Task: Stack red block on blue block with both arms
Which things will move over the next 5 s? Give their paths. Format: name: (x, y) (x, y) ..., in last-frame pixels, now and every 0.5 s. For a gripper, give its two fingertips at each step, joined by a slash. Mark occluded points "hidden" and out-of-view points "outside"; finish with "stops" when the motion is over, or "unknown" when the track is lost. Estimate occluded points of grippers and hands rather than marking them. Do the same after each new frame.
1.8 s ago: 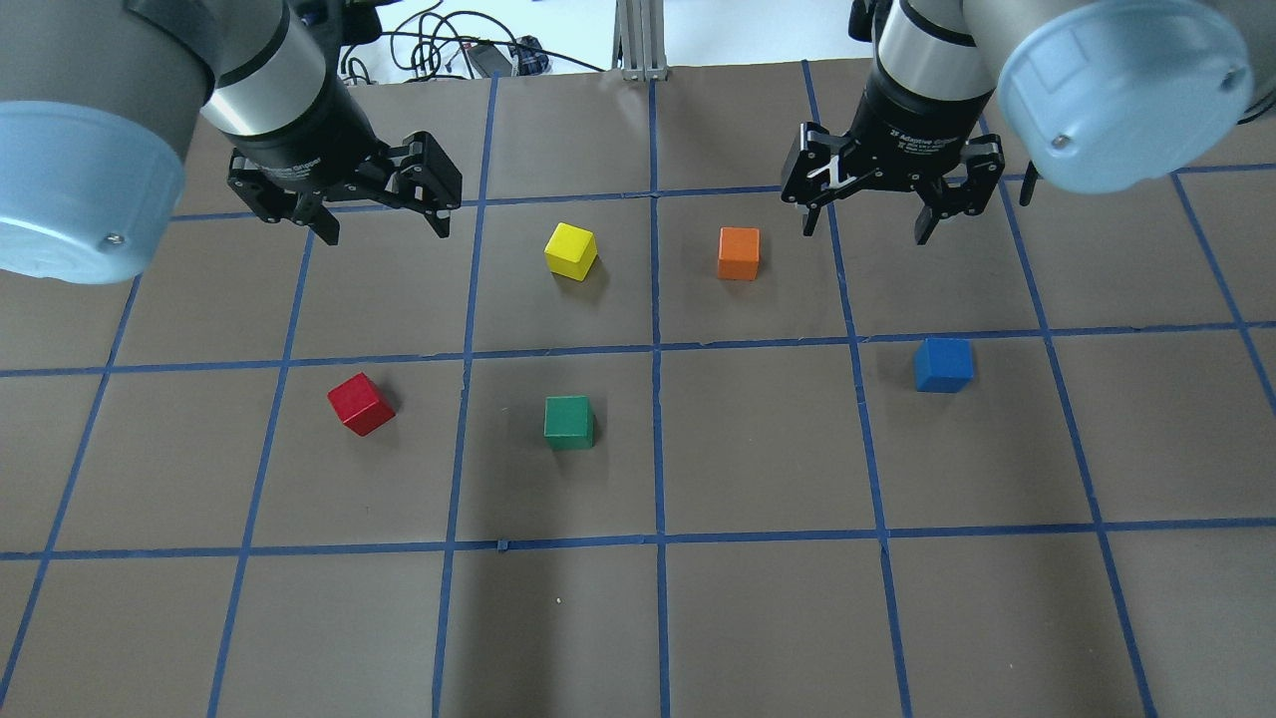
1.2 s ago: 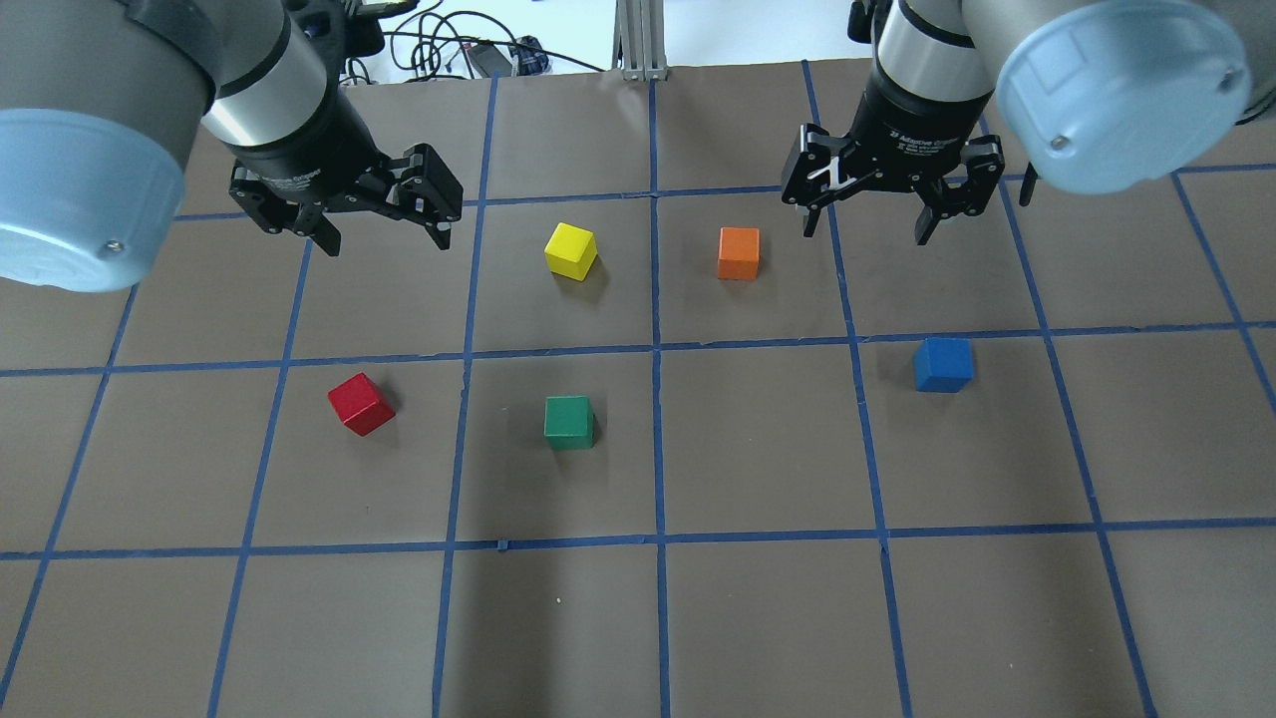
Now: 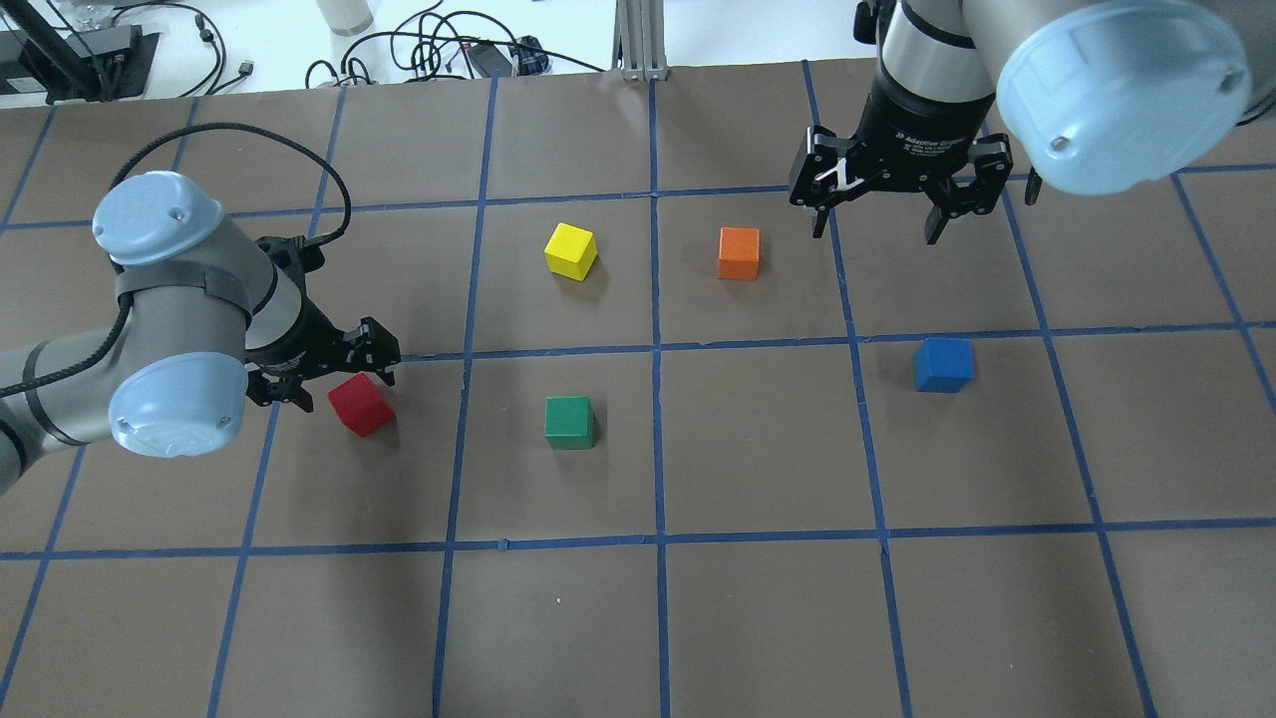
red block: (361, 403) (361, 403) (357, 395) (355, 386) (479, 348) (593, 319) (635, 347) (676, 376) (690, 385) stops
robot's left gripper: (312, 402)/(387, 378) (313, 416)/(384, 391) (321, 418)/(388, 394) (330, 386)/(372, 373) (410, 300)/(455, 294) (584, 321)/(629, 315) (654, 366)/(697, 363) (666, 381)/(711, 379) (628, 341)/(702, 335) (482, 286)/(563, 277) (332, 269)/(421, 259)
robot's right gripper: (822, 229)/(924, 236) (822, 230)/(924, 237) (822, 238)/(923, 245) (821, 241)/(923, 247) (821, 241)/(923, 248) (834, 235)/(936, 240) (839, 233)/(941, 237) (839, 232)/(941, 236) (833, 235)/(936, 241) (787, 259)/(886, 268) (670, 309)/(753, 321)

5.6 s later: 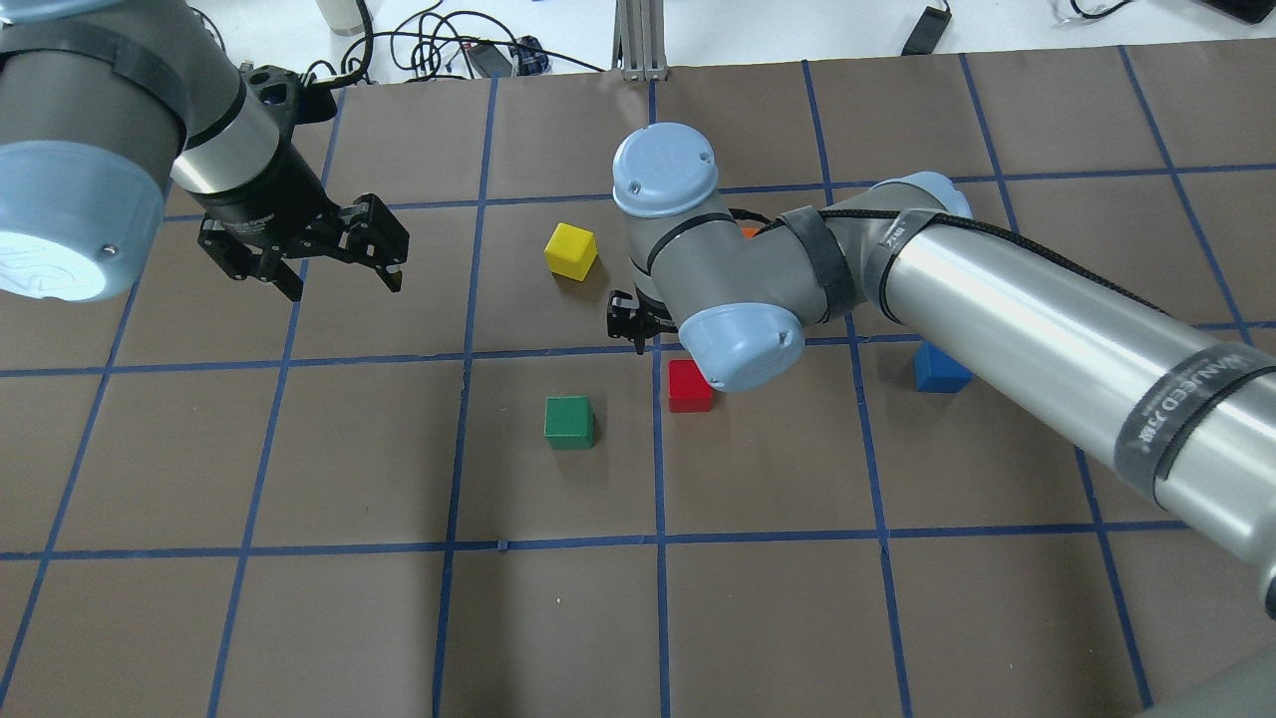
red block: (690, 385) (711, 372) (732, 360) (781, 346) (896, 327) (967, 320) (970, 332) (967, 341) (965, 342) stops
robot's left gripper: (304, 293)/(394, 284) (303, 303)/(393, 295) (303, 305)/(394, 297) (304, 304)/(395, 296) (301, 280)/(392, 271) (295, 250)/(388, 241) stops
robot's right gripper: (648, 346)/(722, 353) (657, 368)/(728, 372) (678, 362)/(724, 364) (759, 322)/(804, 324) (904, 284)/(952, 285) (945, 304)/(992, 304) (948, 308)/(995, 311) (945, 321)/(992, 326) (945, 319)/(991, 324) (941, 319)/(988, 324) (935, 319)/(981, 324)

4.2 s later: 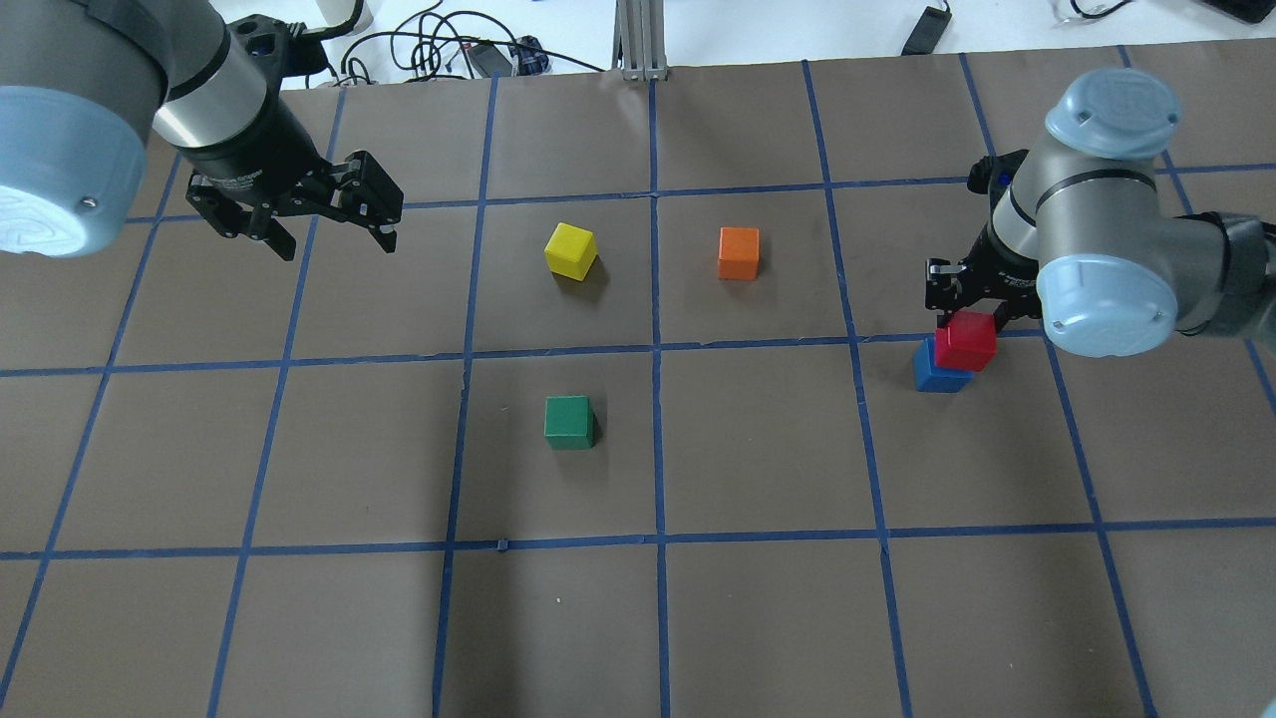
robot's left gripper: (296, 252)/(389, 244) (296, 252)/(389, 245) (296, 252)/(389, 245) (297, 252)/(389, 245) (299, 253)/(391, 246) (299, 252)/(391, 244) (287, 239)/(382, 231) (270, 224)/(370, 216) (311, 231)/(409, 225) (334, 229)/(428, 225) (337, 230)/(431, 226)
robot's right gripper: (944, 319)/(991, 324) (937, 319)/(984, 324) (935, 318)/(980, 322) (934, 319)/(980, 324) (929, 319)/(993, 325) (947, 280)/(1031, 285) (924, 217)/(1021, 224) (862, 202)/(963, 211) (858, 196)/(958, 206) stops

